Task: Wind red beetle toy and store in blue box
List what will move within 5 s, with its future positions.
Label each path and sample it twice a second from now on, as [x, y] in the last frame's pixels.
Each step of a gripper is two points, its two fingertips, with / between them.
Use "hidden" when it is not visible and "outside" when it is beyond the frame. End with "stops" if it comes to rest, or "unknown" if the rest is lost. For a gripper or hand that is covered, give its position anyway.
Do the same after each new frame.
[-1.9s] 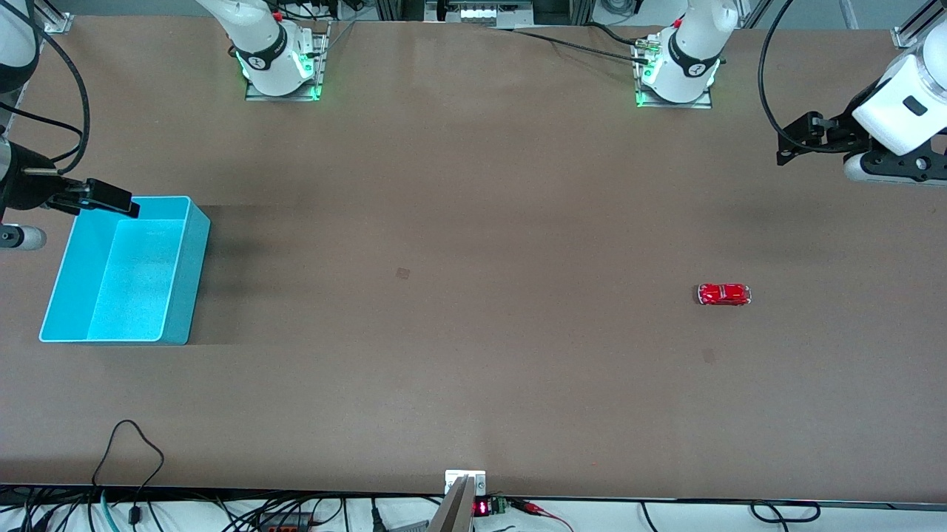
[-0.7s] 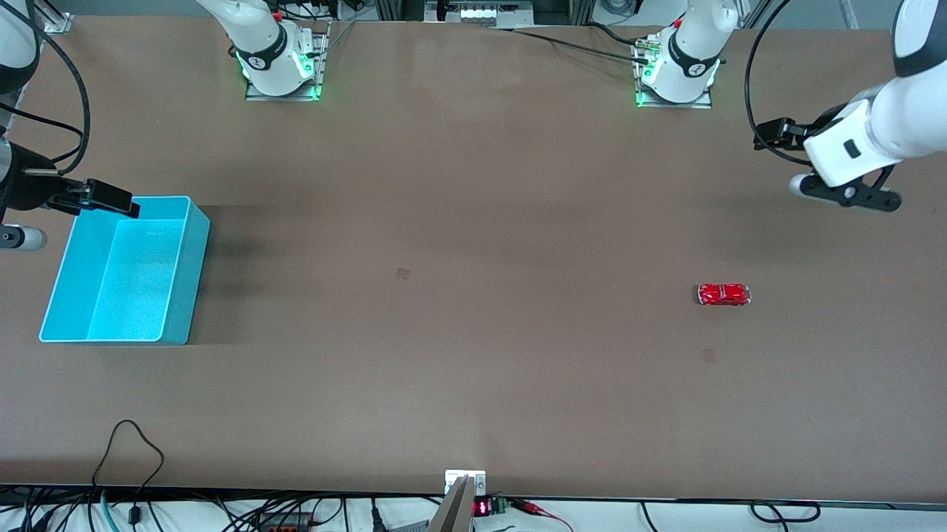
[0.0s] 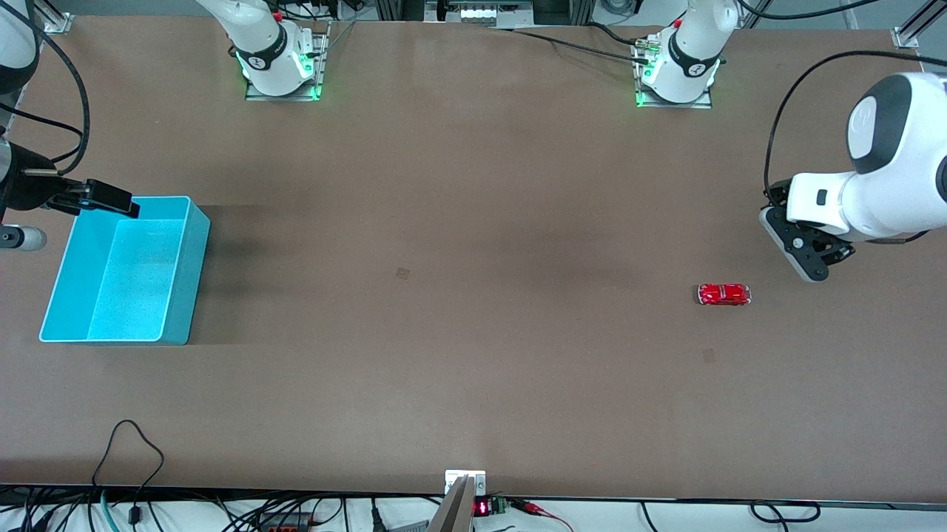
red beetle toy car: [724, 294] [724, 294] [724, 294] [724, 294] [724, 294] [727, 294] [753, 293] [773, 291] [781, 291] [749, 290] [633, 284]
robot's left gripper: [768, 210]/[798, 250] [760, 245]/[773, 286] [736, 263]/[744, 302] [731, 275]/[736, 308] [730, 285]/[733, 301] [731, 284]/[733, 301] [762, 283]/[765, 299] [782, 282]/[784, 298] [790, 281]/[793, 297] [792, 272]/[798, 303] [803, 266]/[810, 304]

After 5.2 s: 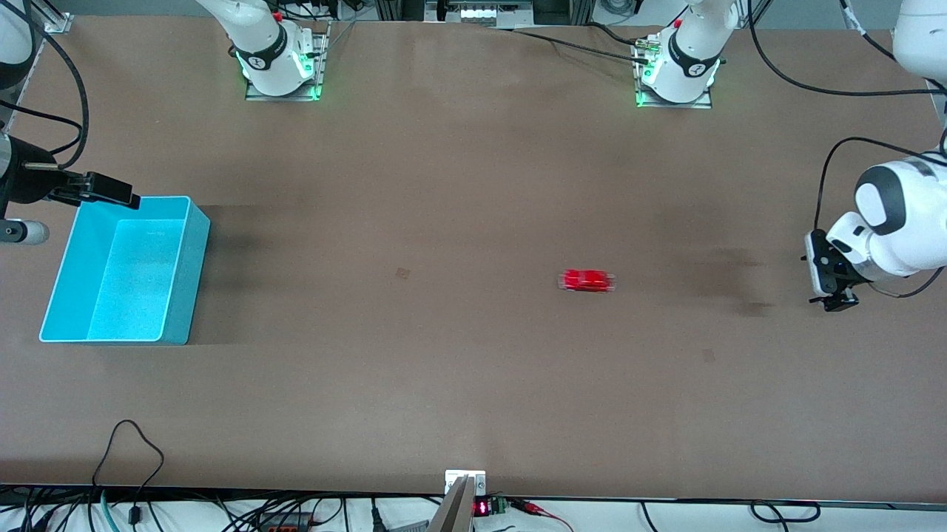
red beetle toy car: [587, 281] [421, 269] [296, 259] [239, 255] [231, 254] stops
robot's left gripper: [808, 259]/[816, 298] [829, 231]/[846, 271] [831, 211]/[857, 251] [831, 202]/[869, 239] [822, 194]/[869, 226] [785, 195]/[838, 222] [782, 206]/[842, 216] [786, 204]/[849, 202] [786, 191]/[843, 187] [782, 181]/[839, 180] [781, 173]/[839, 172]
robot's right gripper: [82, 200]/[135, 203] [83, 200]/[135, 203] [83, 199]/[136, 202] [83, 199]/[136, 202] [97, 199]/[148, 200] [143, 212]/[187, 192] [192, 233]/[221, 200] [201, 256]/[218, 219] [213, 267]/[224, 231] [223, 270]/[234, 235] [230, 270]/[240, 238]

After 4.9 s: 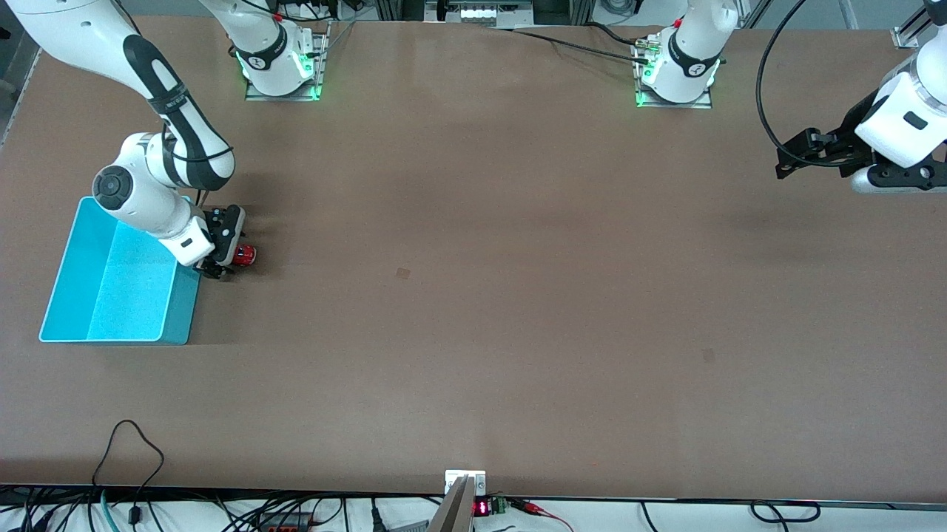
red beetle toy car: [231, 254] [234, 256] [184, 249] [133, 242] [98, 236] [119, 234] [135, 233] [147, 232] [152, 236] stops
robot's right gripper: [229, 270]/[239, 237] [237, 266]/[242, 248] [218, 275]/[229, 256] [119, 262]/[143, 252] [89, 243]/[112, 243] [113, 242]/[134, 242] [130, 239]/[150, 239] [141, 239]/[160, 240] [139, 239]/[162, 239] [114, 248]/[151, 247] [31, 236]/[83, 234]

